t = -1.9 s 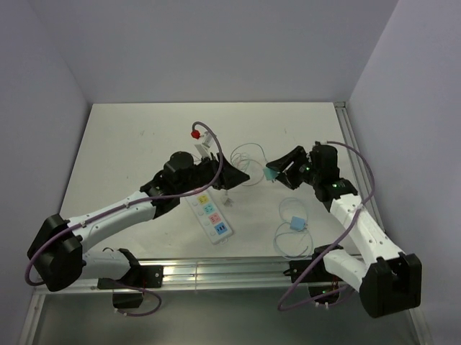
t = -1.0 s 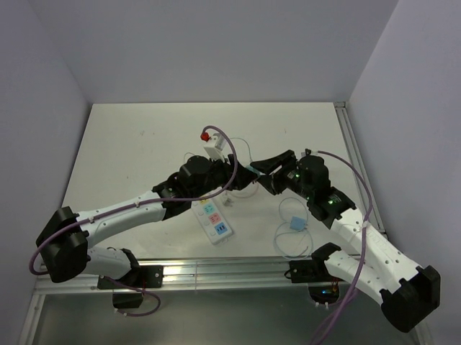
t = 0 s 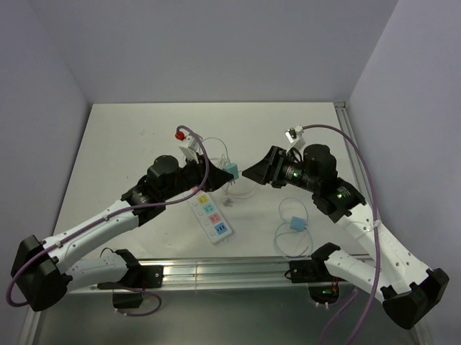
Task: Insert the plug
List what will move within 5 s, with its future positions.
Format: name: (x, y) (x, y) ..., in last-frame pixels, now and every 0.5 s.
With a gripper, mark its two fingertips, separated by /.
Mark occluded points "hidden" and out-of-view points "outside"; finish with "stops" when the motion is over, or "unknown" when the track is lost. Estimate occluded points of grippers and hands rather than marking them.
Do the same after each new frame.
teal charger plug: (230, 172) (235, 192) (238, 206) (237, 209) (236, 210) (259, 158) (257, 128) (225, 159) (202, 181) (198, 188) (198, 189)
robot's left gripper: (228, 174)/(233, 175) (236, 198)/(237, 201) (236, 205)/(236, 208) (234, 209)/(235, 213) (234, 209)/(234, 213) (207, 173)/(217, 174) (175, 177)/(186, 173) (168, 193)/(177, 187) (158, 196)/(168, 187) (167, 191)/(174, 184) (168, 188)/(175, 181)
robot's right gripper: (243, 172)/(253, 174) (241, 192)/(245, 187) (236, 201)/(238, 195) (234, 207)/(235, 201) (234, 210)/(234, 205) (252, 154)/(258, 154) (258, 120)/(265, 121) (217, 166)/(223, 166) (199, 177)/(206, 176) (192, 184)/(199, 183) (196, 185)/(202, 183)

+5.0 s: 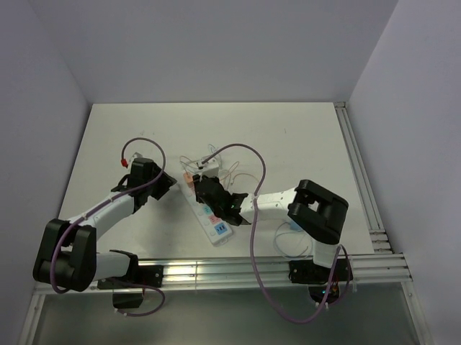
teal charger plug: (198, 189) (197, 189) (197, 189) (197, 188) (195, 188) (192, 187) (187, 186) (184, 185) stops
white power strip with coloured sockets: (204, 206) (203, 205) (203, 205) (203, 205) (202, 205) (200, 205) (197, 204) (195, 203) stops
orange charger plug: (189, 178) (188, 178) (188, 178) (188, 177) (187, 177) (185, 177) (182, 176) (179, 175) stops
robot's right gripper: (196, 185)/(202, 183) (192, 186)/(199, 184) (193, 185)/(200, 183) (194, 186)/(201, 183) (191, 185)/(197, 183) (190, 185)/(196, 182) (186, 188)/(192, 185) stops

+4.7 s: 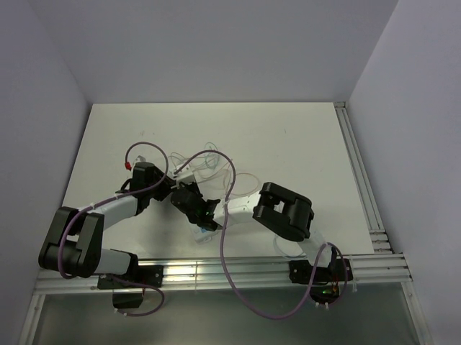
teal charger plug: (179, 185) (185, 185) (187, 185) stops
blue charger plug: hidden hidden hidden hidden (297, 224) (297, 224) (297, 224) (296, 220) (294, 206) stops
white power strip with coloured sockets: (189, 203) (193, 203) (196, 203) (199, 203) stops
robot's left gripper: (172, 189)/(177, 183) (172, 189)/(177, 183) (168, 190)/(176, 181) (166, 189)/(174, 181) (165, 187)/(172, 180) (164, 188)/(171, 181) (165, 188)/(172, 181) (167, 189)/(174, 182) (165, 188)/(172, 181) (161, 184)/(168, 177) (160, 184)/(168, 178)
robot's right gripper: (184, 189)/(190, 186) (185, 187)/(191, 185) (188, 194)/(202, 187) (204, 192)/(219, 185) (288, 185)/(293, 190) (292, 206)/(295, 214) (294, 212)/(301, 230) (293, 215)/(297, 228) (293, 215)/(293, 215) (279, 185)/(290, 191) (282, 184)/(293, 189)

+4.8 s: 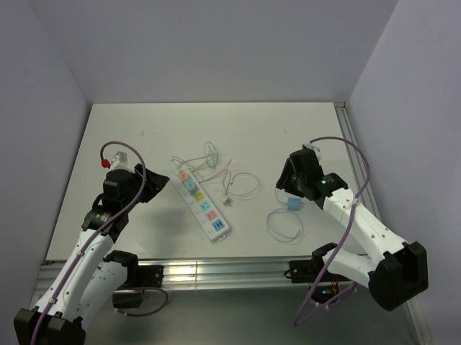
blue charger plug: (294, 204) (294, 204) (294, 204) (293, 203) (283, 192) (261, 182) (240, 179) (239, 177) (238, 178) (237, 178) (229, 178)
robot's left gripper: (160, 184)/(167, 178) (163, 182)/(170, 176) (164, 184)/(172, 178) (165, 184)/(172, 178) (167, 181)/(173, 177) (203, 171)/(209, 170) (231, 183)/(239, 185) (232, 180)/(241, 182) (232, 181)/(241, 182) (232, 179)/(241, 180) (212, 173)/(219, 173)
robot's right gripper: (278, 183)/(289, 188) (280, 193)/(295, 198) (286, 196)/(302, 201) (288, 198)/(301, 202) (285, 194)/(296, 198) (254, 172)/(258, 181) (242, 169)/(243, 179) (241, 170)/(241, 181) (241, 172)/(241, 183) (239, 173)/(239, 184) (235, 178)/(243, 188)

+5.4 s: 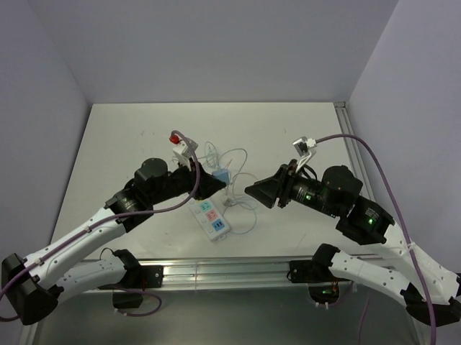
blue charger plug: (221, 178) (233, 200) (232, 206) (232, 204) (236, 182) (217, 186) (202, 196) (198, 197) stops
robot's left gripper: (221, 180)/(225, 183) (234, 203)/(235, 208) (234, 209)/(233, 214) (233, 210)/(233, 215) (189, 174)/(202, 172) (160, 194)/(170, 187) (160, 198)/(170, 190) (163, 200)/(172, 192) stops
robot's right gripper: (244, 188)/(253, 184) (236, 207)/(244, 198) (232, 209)/(238, 201) (229, 208)/(232, 203) (235, 181)/(241, 178) (210, 184)/(216, 181) (196, 196)/(202, 192) stops

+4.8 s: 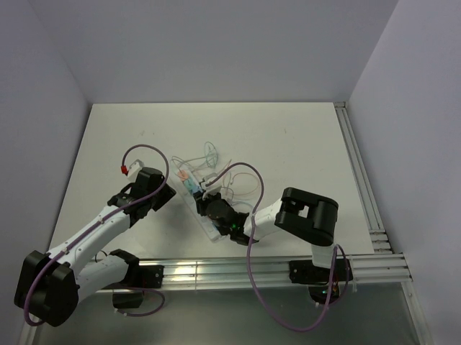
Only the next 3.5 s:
blue charger plug: (199, 196) (195, 195) (190, 194) (186, 193) (190, 191) stops
robot's left gripper: (165, 198)/(173, 191) (165, 198)/(174, 190) (164, 200)/(173, 192) (165, 201)/(173, 194) (160, 197)/(170, 187) (157, 199)/(169, 187) (157, 199)/(170, 186) (168, 195)/(181, 182)
robot's right gripper: (195, 193)/(201, 190) (194, 194)/(201, 191) (191, 195)/(198, 192) (190, 196)/(196, 193) (189, 194)/(196, 192) (190, 196)/(201, 190) (196, 200)/(213, 189) (226, 203)/(247, 200)

